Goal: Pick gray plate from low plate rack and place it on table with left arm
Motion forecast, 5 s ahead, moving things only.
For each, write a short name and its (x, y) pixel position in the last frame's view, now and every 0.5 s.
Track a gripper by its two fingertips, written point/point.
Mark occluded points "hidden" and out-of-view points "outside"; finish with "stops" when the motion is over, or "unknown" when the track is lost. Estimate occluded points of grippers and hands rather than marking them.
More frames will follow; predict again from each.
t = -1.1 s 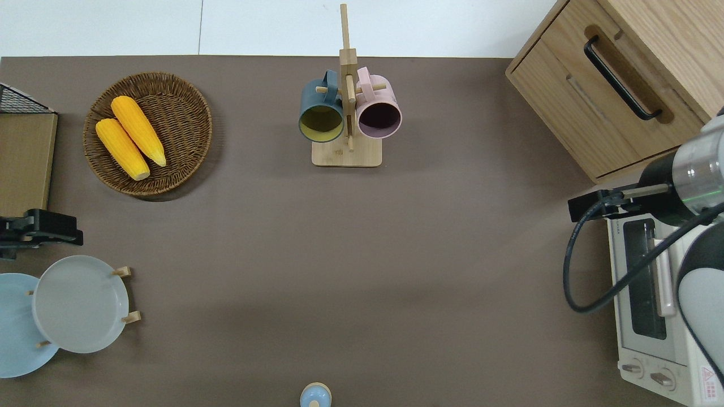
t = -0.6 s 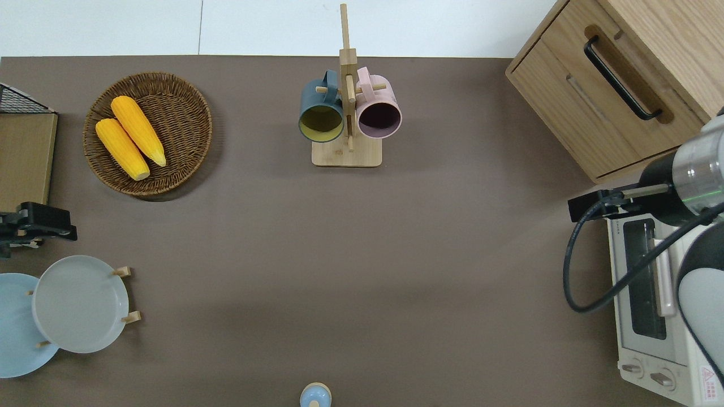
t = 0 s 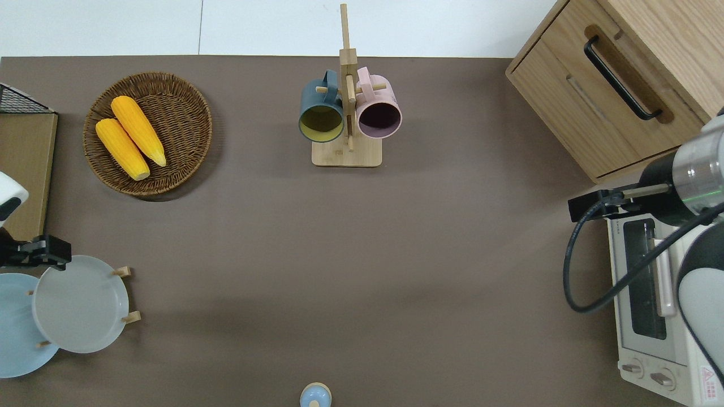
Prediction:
gray plate: (80, 304) (80, 304) (80, 304) (77, 304) (66, 303) (66, 303) (105, 294) (136, 287) (173, 280) (191, 281) (197, 283)
left gripper: (69, 256)/(62, 268) (85, 287)/(75, 300) (82, 294)/(72, 307) (65, 296)/(56, 308) (52, 294)/(48, 300) (48, 291)/(44, 298) (75, 285)/(72, 293) (106, 283)/(104, 291) (145, 281)/(145, 288) (171, 282)/(171, 292) (171, 282)/(171, 293)

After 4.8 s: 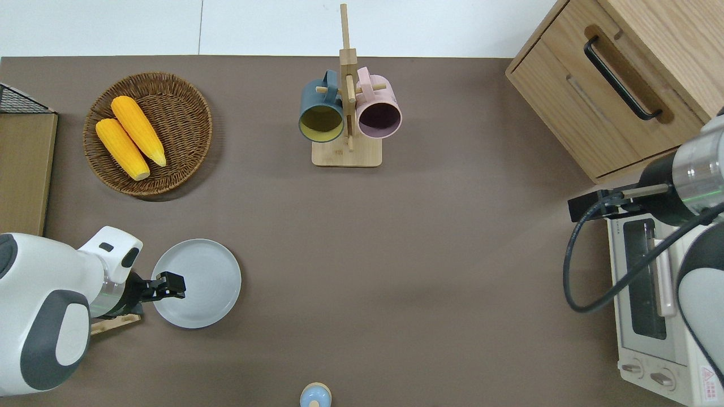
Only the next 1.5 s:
left gripper: (183, 284)/(183, 295) (154, 279)/(153, 291) (124, 275)/(123, 287) (96, 270)/(95, 283)

